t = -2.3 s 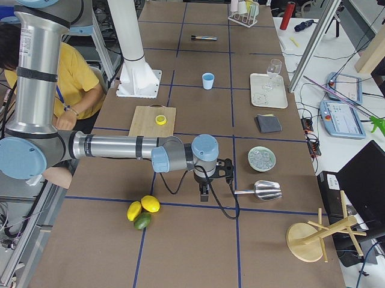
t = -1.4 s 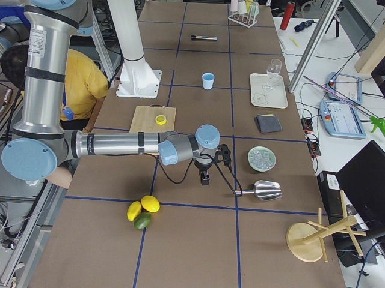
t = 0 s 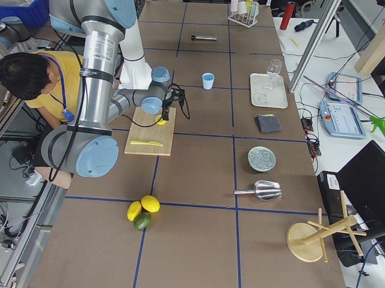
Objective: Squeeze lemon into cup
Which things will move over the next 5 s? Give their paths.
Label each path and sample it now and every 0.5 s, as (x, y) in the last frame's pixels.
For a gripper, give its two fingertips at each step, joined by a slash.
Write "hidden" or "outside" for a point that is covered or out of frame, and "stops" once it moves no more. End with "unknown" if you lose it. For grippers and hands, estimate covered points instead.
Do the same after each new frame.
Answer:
yellow lemon slice: (161, 119) (161, 119) (161, 119) (161, 119) (162, 119) (162, 120) (163, 120) (163, 119) (166, 116) (170, 111) (177, 104)
robot's right gripper: (168, 107)/(167, 120) (165, 112)/(163, 124) (162, 113)/(160, 125) (162, 114)/(160, 126) (162, 114)/(160, 126) (162, 117)/(161, 125) (162, 117)/(162, 123) (163, 118)/(162, 123) (163, 118)/(162, 123) (168, 114)/(167, 119) (176, 104)/(175, 110)

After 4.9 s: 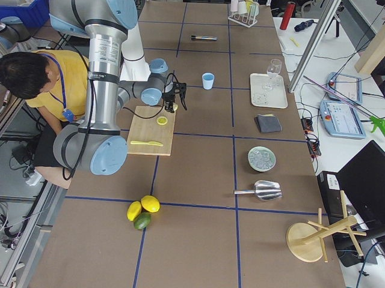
yellow lemon slice: (174, 107) (186, 93) (198, 79) (206, 71) (208, 73) (209, 74) hidden hidden hidden hidden hidden
robot's left gripper: outside/(209, 1) outside/(209, 1) outside/(209, 1) outside/(209, 1) outside/(209, 1) outside/(209, 1) outside/(209, 0) outside/(209, 1) (216, 1)/(211, 5) (211, 17)/(209, 21) (205, 28)/(204, 33)
robot's right gripper: (174, 106)/(172, 112) (185, 89)/(184, 94) (197, 74)/(195, 79) (206, 71)/(204, 75) (207, 73)/(205, 77) (209, 73)/(207, 78) (209, 73)/(206, 79) (211, 70)/(207, 79) (211, 71)/(206, 81) (207, 84)/(203, 96) (206, 96)/(202, 108)

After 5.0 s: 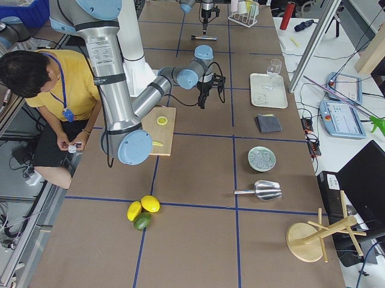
metal muddler with black tip: (204, 38) (204, 38) (204, 38) (204, 37) (205, 37) (205, 37) (206, 38) (209, 45) (211, 52) (213, 58) (213, 61)
robot's left gripper: (205, 29)/(204, 33) (208, 33)/(207, 38) (212, 35)/(210, 40) (212, 37)/(211, 40) (213, 35)/(213, 37) (217, 32)/(216, 33) (216, 38)/(214, 39) (222, 45)/(219, 46) (222, 45)/(218, 47) (219, 51)/(215, 52) (219, 53)/(216, 55)
robot's right gripper: (206, 96)/(202, 108) (206, 97)/(202, 109) (206, 97)/(202, 109) (206, 97)/(203, 108) (206, 97)/(202, 108) (205, 98)/(201, 110) (204, 102)/(199, 114) (205, 106)/(200, 119) stops

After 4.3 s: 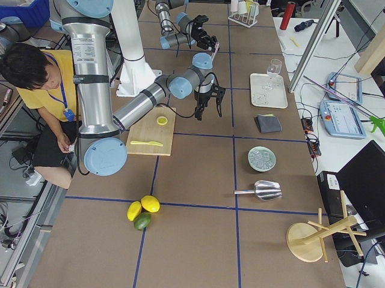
metal muddler with black tip: (213, 56) (213, 60) (213, 63) (213, 65) (213, 67) (213, 69) (212, 70) (212, 70) (215, 61) (219, 48) (224, 43)
robot's left gripper: (219, 49)/(216, 51) (219, 53)/(216, 54) (220, 55)/(216, 57) (220, 60)/(216, 62) (218, 65)/(215, 66) (217, 66)/(214, 68) (217, 67)/(214, 68) (217, 65)/(214, 67) (220, 55)/(216, 56) (225, 41)/(222, 43) (230, 37)/(227, 38)

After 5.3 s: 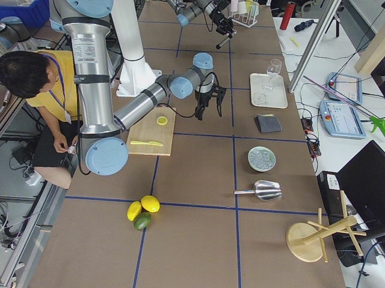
metal muddler with black tip: (226, 40) (223, 34) (220, 27) (217, 28) (214, 33) (210, 38) (210, 39) stops
robot's left gripper: (234, 35)/(232, 38) (236, 24)/(234, 26) (230, 23)/(229, 25) (225, 29)/(225, 31) (222, 32)/(222, 34) (218, 39)/(218, 41) (217, 39)/(217, 41) (217, 39)/(217, 42) (218, 37)/(217, 42) (218, 29)/(216, 36) (225, 13)/(222, 19)
robot's right gripper: (206, 107)/(200, 119) (206, 108)/(200, 120) (206, 108)/(200, 120) (206, 108)/(200, 120) (206, 108)/(200, 120) (206, 108)/(200, 120) (205, 109)/(200, 121) (206, 109)/(200, 121) (206, 109)/(200, 121) (209, 112)/(204, 125) (210, 137)/(206, 152)

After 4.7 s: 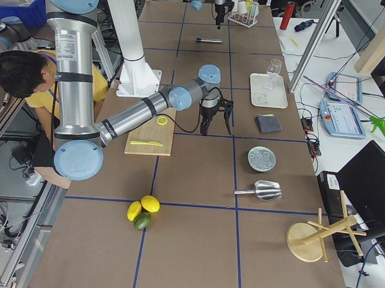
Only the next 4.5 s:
robot's left gripper: (222, 22)/(219, 28) (226, 6)/(223, 11) outside/(222, 0) outside outside stops
robot's right gripper: (210, 122)/(205, 136) (210, 153)/(208, 170) (208, 172)/(207, 191) (208, 172)/(208, 190) (208, 168)/(207, 187) (212, 167)/(211, 187) stops

